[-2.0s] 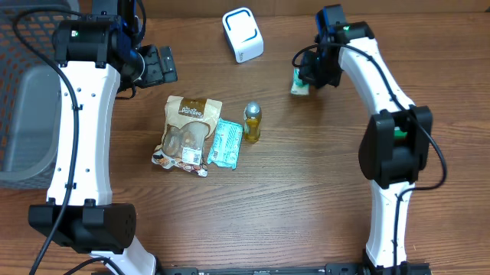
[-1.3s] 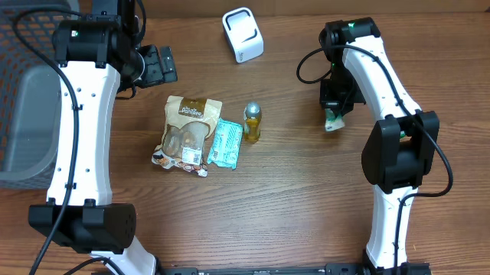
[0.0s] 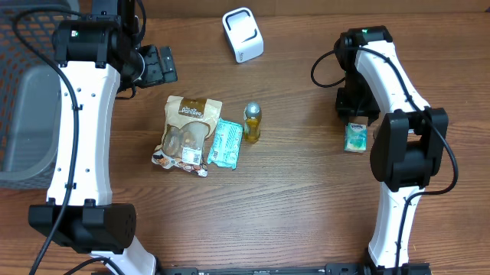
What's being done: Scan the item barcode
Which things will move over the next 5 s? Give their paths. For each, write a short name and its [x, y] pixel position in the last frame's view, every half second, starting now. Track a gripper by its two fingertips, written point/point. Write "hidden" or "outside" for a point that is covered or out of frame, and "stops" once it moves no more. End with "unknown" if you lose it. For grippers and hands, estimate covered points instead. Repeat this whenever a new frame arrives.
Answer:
robot's right gripper: [350, 126]/[369, 126] [345, 125]/[373, 127] [326, 113]/[355, 114] [297, 114]/[327, 111] [289, 113]/[319, 110] [279, 100]/[310, 99] [264, 101]/[304, 100] [242, 109]/[278, 105] [238, 116]/[274, 110] [241, 117]/[271, 112] [251, 117]/[264, 115]

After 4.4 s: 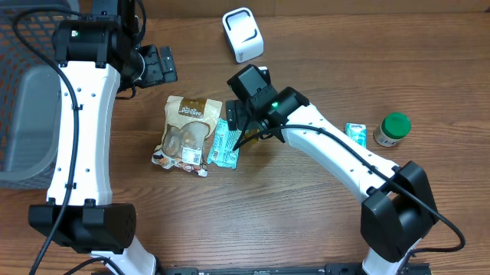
yellow bottle with silver cap: [253, 123] [253, 122] [259, 123] [271, 120] [284, 119] [282, 122] [268, 104] [263, 101] [260, 99] stops
robot's right gripper: [239, 117]/[272, 112] [248, 118]/[267, 115] [254, 118]/[264, 117] [275, 106]/[286, 106] [282, 112]/[293, 112] [283, 121]/[294, 121] [274, 121]/[304, 122] [263, 120]/[300, 119] [261, 102]/[295, 94] [258, 106]/[286, 94] [261, 112]/[282, 102]

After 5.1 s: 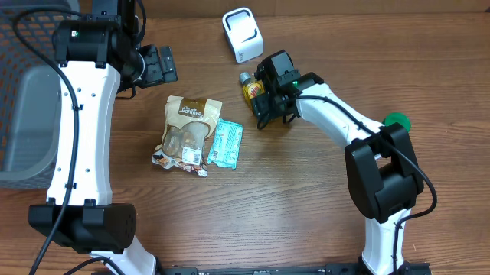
yellow bottle with silver cap: [260, 99] [260, 99] [260, 99] [263, 105] [273, 122] [282, 138] [285, 141] stops
robot's right gripper: [261, 113]/[282, 103] [268, 126]/[286, 118] [259, 111]/[285, 99] [264, 113]/[278, 106] [270, 126]/[285, 120] [279, 155]/[299, 149] [264, 113]/[292, 105] [259, 110]/[284, 99] [262, 117]/[281, 108] [268, 120]/[281, 114] [269, 120]/[281, 114]

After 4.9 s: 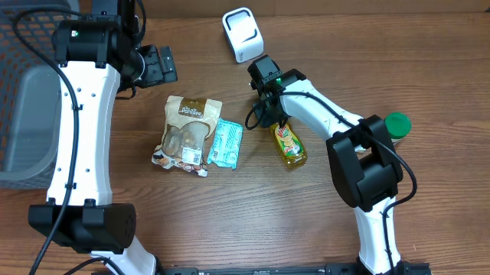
yellow bottle with silver cap: [287, 141] [287, 141] [287, 142] [285, 135] [282, 127] [276, 118] stops
robot's right gripper: [269, 120]/[281, 114] [270, 120]/[283, 114] [273, 119]/[282, 115] [273, 115]/[279, 113] [274, 104]/[281, 102] [275, 100]/[282, 99] [276, 108]/[284, 106] [274, 110]/[287, 107] [267, 111]/[294, 107] [262, 110]/[297, 104] [257, 96]/[294, 90]

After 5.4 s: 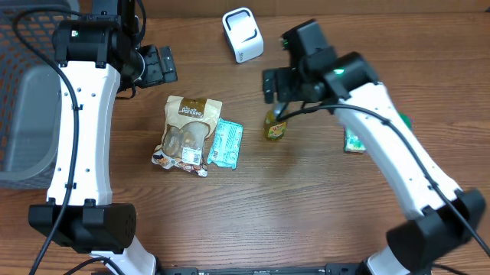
robot's right gripper: [268, 92]/[307, 87] [312, 93]/[353, 98] [309, 98]/[332, 107] [269, 106]/[293, 124] [274, 105]/[292, 126] [273, 110]/[289, 129] [273, 113]/[288, 129] [276, 117]/[286, 126] [274, 118]/[286, 122] [273, 121]/[289, 119] [264, 118]/[289, 117]

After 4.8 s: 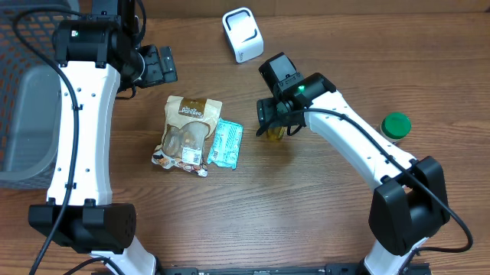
robot's right gripper: [266, 120]/[293, 115] [272, 117]/[284, 118] [276, 121]/[286, 118] [269, 124]/[279, 121] [255, 126]/[286, 118] [259, 91]/[296, 85] stops

